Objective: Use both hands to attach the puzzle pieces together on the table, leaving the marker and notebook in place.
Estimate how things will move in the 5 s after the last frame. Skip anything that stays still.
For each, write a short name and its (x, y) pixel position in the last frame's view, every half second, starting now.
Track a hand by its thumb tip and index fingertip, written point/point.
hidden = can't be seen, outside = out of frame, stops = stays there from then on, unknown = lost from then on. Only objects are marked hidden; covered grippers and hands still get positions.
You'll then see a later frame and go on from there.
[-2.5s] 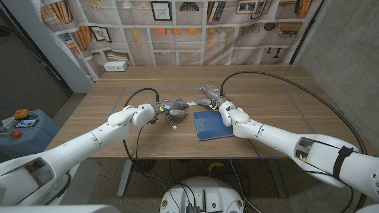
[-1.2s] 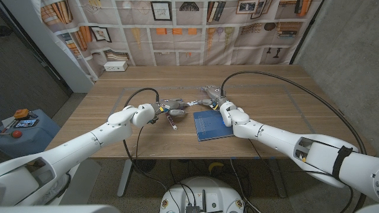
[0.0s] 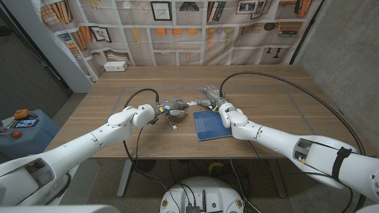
right hand: (196, 102)/(200, 89) (196, 102)/(200, 89) (195, 103)/(199, 89) (193, 100)/(199, 86) (192, 96)/(199, 82) (192, 93)/(201, 80) (191, 94)/(201, 80) (189, 95)/(201, 80) (190, 97)/(202, 82) (191, 100)/(203, 84) (192, 101)/(203, 85)

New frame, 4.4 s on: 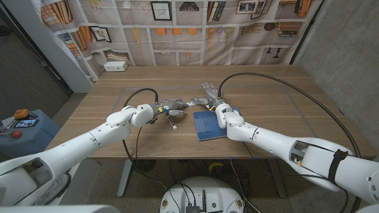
left hand: (183, 112)/(188, 105) (183, 112)/(189, 105) (184, 112)/(189, 105) (184, 112)/(189, 105) (183, 113)/(189, 105) (183, 113)/(188, 106) (182, 114)/(188, 106) (182, 113)/(186, 105) (182, 110)/(185, 102) (182, 107)/(183, 99) (180, 103)/(181, 95)

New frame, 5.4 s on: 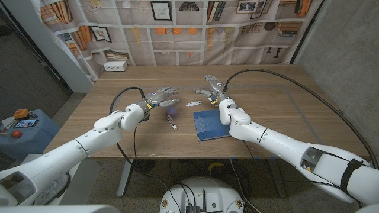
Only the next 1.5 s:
left hand: (179, 100)/(179, 92) (175, 95)/(174, 88) (171, 90)/(169, 83) (167, 85)/(165, 78)
right hand: (193, 91)/(204, 76) (197, 88)/(208, 75) (201, 85)/(212, 74) (207, 82)/(217, 73)

